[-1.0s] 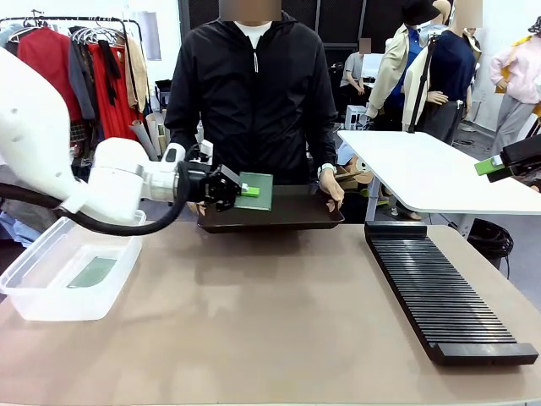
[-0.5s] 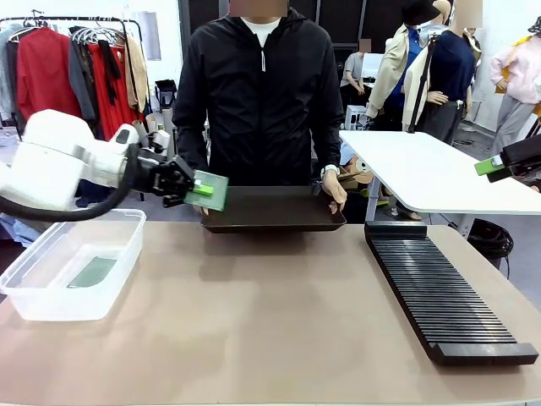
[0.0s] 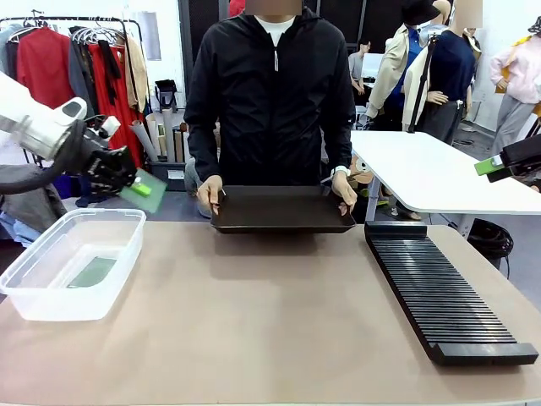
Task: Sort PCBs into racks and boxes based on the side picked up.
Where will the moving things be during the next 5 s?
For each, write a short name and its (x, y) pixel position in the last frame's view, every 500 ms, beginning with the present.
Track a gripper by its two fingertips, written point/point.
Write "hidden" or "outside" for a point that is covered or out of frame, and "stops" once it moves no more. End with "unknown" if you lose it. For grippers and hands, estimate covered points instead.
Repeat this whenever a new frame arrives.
green circuit board: (143, 190) (107, 203) (93, 202) (97, 208) (98, 224) (99, 243) (97, 254) (94, 265) (93, 271) stops
robot's left gripper: (150, 194)/(149, 194) (111, 206)/(110, 206) (97, 204)/(95, 204) (99, 208)/(98, 208) (102, 229)/(101, 230) (101, 247)/(100, 247) (92, 259)/(91, 259) (96, 260)/(91, 262) (100, 248)/(80, 257) (103, 230)/(69, 241) (103, 230)/(70, 241)

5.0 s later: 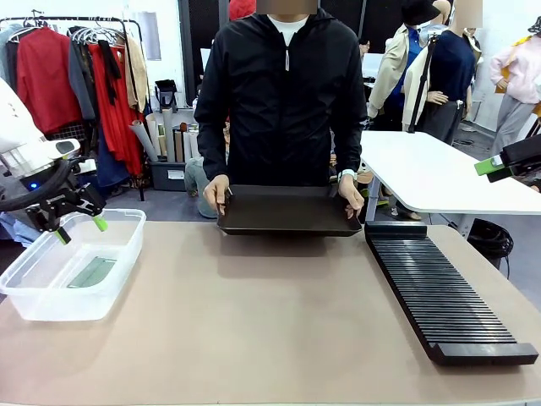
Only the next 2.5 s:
robot's left gripper: (103, 230)/(70, 241) (103, 230)/(70, 241) (110, 216)/(80, 230) (121, 169)/(106, 189) (131, 155)/(123, 175) (131, 159)/(124, 177)

